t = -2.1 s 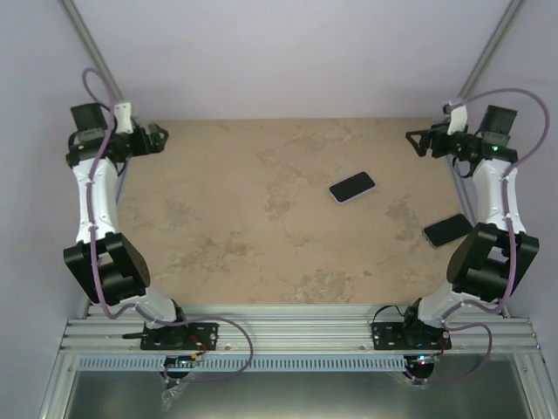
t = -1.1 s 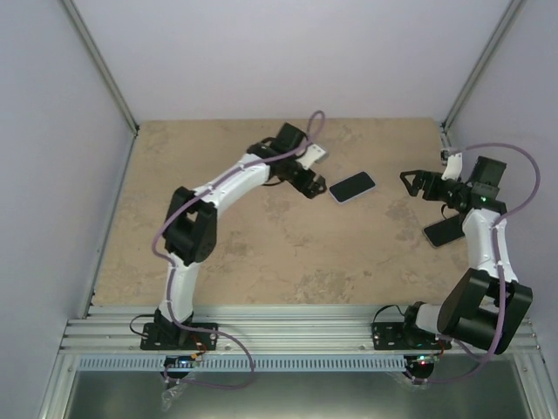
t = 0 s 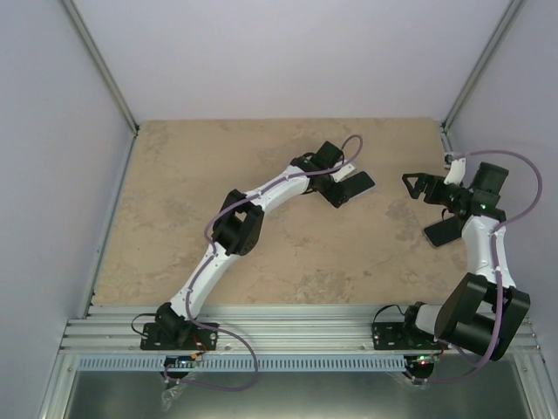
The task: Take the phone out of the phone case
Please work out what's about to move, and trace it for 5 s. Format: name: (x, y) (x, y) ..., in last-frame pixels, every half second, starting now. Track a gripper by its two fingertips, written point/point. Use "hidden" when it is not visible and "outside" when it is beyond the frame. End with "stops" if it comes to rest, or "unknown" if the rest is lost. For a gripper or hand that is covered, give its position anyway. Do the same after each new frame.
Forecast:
teal phone with black screen: (352, 188) (352, 189) (344, 196) (332, 201) (330, 187) (331, 178) (330, 176) (330, 168) (326, 159) (320, 173) (319, 179)
lavender phone case: (352, 188) (352, 189) (344, 197) (332, 202) (330, 187) (331, 178) (330, 176) (330, 168) (326, 159) (320, 173) (319, 179)
robot's left gripper: (328, 182)/(347, 201) (338, 183)/(356, 203) (331, 190)/(347, 206) (314, 199)/(332, 213) (314, 187)/(334, 199) (316, 178)/(337, 190) (313, 178)/(334, 190) (294, 166)/(315, 186) (278, 191)/(288, 214) (284, 197)/(288, 217) (286, 191)/(290, 207)
robot's right gripper: (405, 177)/(428, 180) (405, 177)/(429, 180) (405, 176)/(426, 183) (386, 178)/(401, 190) (357, 183)/(367, 196) (337, 171)/(344, 180) (334, 172)/(335, 174) (335, 162)/(336, 163) (333, 153)/(333, 152) (326, 168)/(325, 166) (325, 173)/(324, 171)

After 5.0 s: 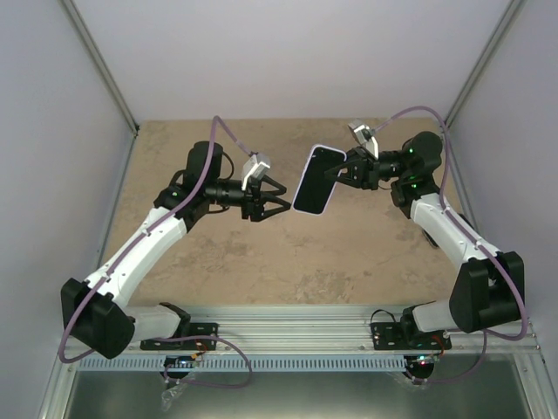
teal phone with black screen: (319, 180) (319, 180) (319, 180) (319, 179) (315, 181) (306, 186) (302, 182) (296, 171) (282, 165) (277, 166) (276, 166)
lavender phone case: (319, 180) (319, 180) (319, 180) (319, 179) (315, 181) (306, 186) (302, 182) (296, 171) (282, 167) (275, 168) (274, 167)
robot's left gripper: (286, 191)/(290, 207) (286, 195)/(290, 209) (288, 196)/(291, 209) (289, 198)/(291, 202) (291, 198)/(293, 203) (293, 203)/(294, 206) (294, 196)/(294, 197) (290, 187)/(291, 187) (278, 181)/(280, 180) (276, 181)/(278, 179) (276, 178)/(277, 176)
robot's right gripper: (325, 173)/(324, 171) (324, 174)/(323, 172) (324, 174)/(323, 172) (324, 172)/(323, 171) (320, 174)/(319, 172) (308, 185)/(307, 184) (307, 179)/(303, 173) (312, 150)/(325, 135) (292, 167)/(309, 146) (273, 188)/(286, 167) (275, 185)/(286, 170)

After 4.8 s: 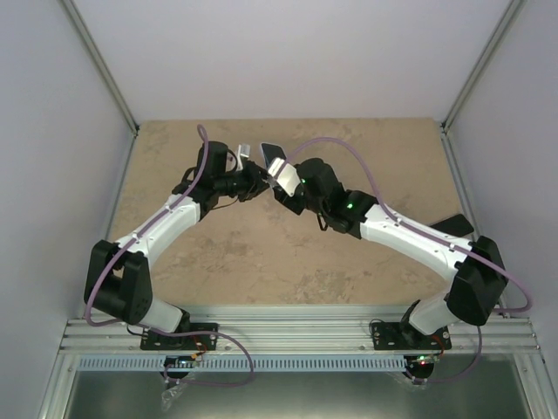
teal phone with black screen: (276, 166) (274, 165) (274, 167) (273, 168) (291, 147) (309, 133) (306, 158) (309, 171) (304, 180) stops
lavender phone case: (275, 168) (272, 167) (270, 169) (267, 170) (261, 171) (256, 172) (265, 167) (273, 170) (275, 175) (275, 178) (274, 180)
robot's left gripper: (277, 180)/(278, 178) (275, 178)/(277, 176) (275, 178)/(276, 176) (274, 178)/(275, 176) (271, 182)/(273, 181) (254, 186)/(256, 185) (258, 177)/(260, 176) (267, 182)/(268, 181) (269, 186)/(271, 185) (269, 188)/(271, 186) (265, 189)/(274, 182)
robot's right gripper: (275, 188)/(286, 171) (276, 182)/(287, 167) (276, 179)/(281, 171) (277, 174)/(278, 172) (288, 167)/(289, 165) (320, 135)/(322, 133) (317, 163)/(319, 161) (309, 175)/(310, 174) (302, 185)/(303, 183) (299, 193)/(302, 189) (296, 204)/(304, 192)

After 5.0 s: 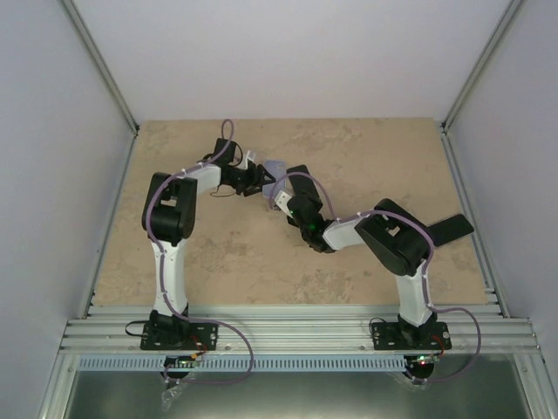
black phone: (448, 230) (448, 230) (448, 230) (448, 230) (448, 230) (448, 230) (444, 226) (410, 219) (381, 215) (367, 215) (354, 194)
clear phone case: (448, 230) (448, 230) (448, 230) (448, 230) (448, 230) (448, 230) (444, 226) (410, 219) (381, 215) (367, 215) (354, 194)
robot's left gripper: (264, 189)/(275, 181) (249, 184)/(270, 174) (240, 178)/(264, 172) (240, 179)/(264, 172) (241, 178)/(265, 171) (243, 180)/(266, 172) (243, 180)/(266, 171) (242, 179)/(265, 171) (240, 178)/(263, 170) (239, 175)/(262, 168) (250, 170)/(270, 165)
robot's right gripper: (296, 204)/(304, 191) (288, 195)/(308, 170) (359, 164)/(391, 152) (421, 195)/(453, 207) (432, 218)/(458, 239) (432, 223)/(456, 244) (428, 219)/(455, 237) (401, 212)/(426, 221) (361, 220)/(386, 214) (355, 220)/(378, 211) (343, 199)/(366, 188)

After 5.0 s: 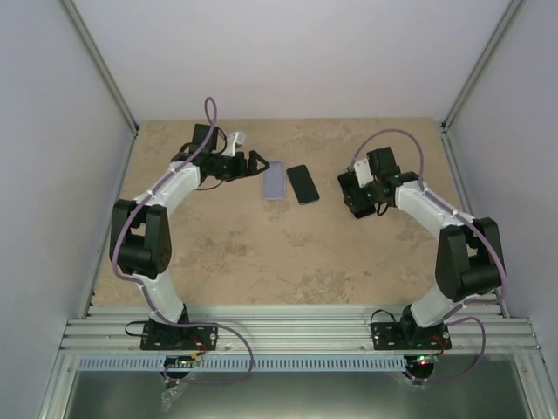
black phone: (357, 195) (314, 178) (302, 180) (302, 182) (300, 198) (308, 220) (309, 213) (312, 188) (316, 164) stops
clear phone case: (357, 195) (314, 178) (302, 180) (302, 182) (300, 198) (308, 220) (309, 213) (312, 188) (316, 164) stops
robot's left gripper: (249, 171)/(269, 166) (265, 163)/(275, 161) (284, 178)/(288, 178) (285, 179)/(287, 178) (284, 189)/(285, 190) (295, 208)/(296, 210) (295, 202)/(296, 207) (287, 173)/(290, 185) (292, 185)/(294, 196) (299, 189)/(300, 196) (299, 191)/(300, 198)
robot's right gripper: (345, 201)/(368, 190) (306, 193)/(325, 173) (295, 196)/(312, 173) (293, 198)/(312, 171) (306, 200)/(318, 177) (305, 206)/(308, 196) (304, 208)/(305, 206) (314, 165)/(315, 163) (319, 147)/(319, 146) stops

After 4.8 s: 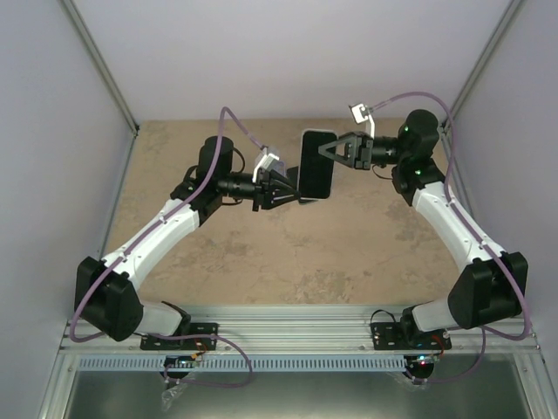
black phone: (317, 164) (317, 166) (317, 168) (317, 171) (316, 174) (315, 175) (315, 176) (315, 176) (316, 173) (317, 172) (315, 182)
clear phone case: (317, 164) (317, 166) (317, 168) (317, 171) (316, 174) (315, 175) (315, 176) (315, 175) (316, 172) (317, 172) (314, 180)
robot's left gripper: (299, 190)/(300, 196) (300, 194)/(300, 198) (300, 196)/(300, 199) (299, 198)/(299, 204) (299, 201)/(299, 207) (299, 199)/(298, 209) (299, 198)/(298, 211) (297, 201)/(297, 210) (298, 200)/(298, 205) (296, 195)/(296, 200) (293, 192)/(294, 195)
robot's right gripper: (320, 149)/(319, 148) (320, 150)/(320, 149) (321, 153)/(320, 152) (320, 156)/(319, 155) (318, 159)/(317, 158) (318, 159)/(317, 159) (317, 161)/(316, 160) (317, 161)/(316, 160) (319, 158)/(318, 157) stops

